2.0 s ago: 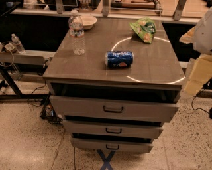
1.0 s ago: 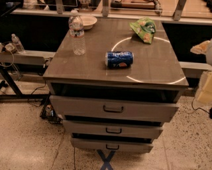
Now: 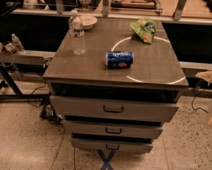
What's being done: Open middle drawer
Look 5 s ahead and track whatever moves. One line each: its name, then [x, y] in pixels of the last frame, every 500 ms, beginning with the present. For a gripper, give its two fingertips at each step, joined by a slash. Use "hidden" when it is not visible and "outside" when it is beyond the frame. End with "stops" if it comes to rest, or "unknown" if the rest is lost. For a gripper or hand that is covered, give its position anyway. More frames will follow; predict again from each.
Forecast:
robot gripper: [196, 75]/[207, 125] [199, 85]/[211, 136] outside outside [200, 117]/[211, 169] [190, 122]/[200, 169] [177, 129]/[185, 169] [160, 130]/[167, 169] [154, 129]/[160, 169] [146, 130]/[147, 169] [141, 127]/[140, 166]

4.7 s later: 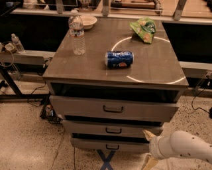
gray drawer with black handle: [113, 127] [113, 127] [113, 127] [113, 127] [113, 128] [113, 129] [112, 132] [112, 134] [112, 135] [112, 137] [112, 139]
robot gripper: [143, 130]/[143, 169] [140, 126]/[138, 164] [138, 123]/[134, 159] [136, 121]/[131, 155] [136, 123]/[131, 150] [137, 127]/[133, 146] [137, 133]/[134, 147] [137, 136]/[135, 151] [141, 138]/[139, 159] [144, 142]/[144, 167] [145, 146]/[144, 169]

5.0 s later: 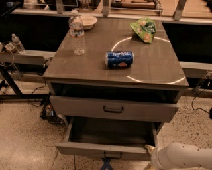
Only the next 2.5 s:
gray drawer with black handle: [112, 139] [112, 143] stops
robot gripper: [145, 146]/[144, 169] [145, 154]/[145, 169] [150, 152]/[150, 169] [157, 145]/[158, 169] [168, 138]/[168, 169] [177, 133]/[175, 169]

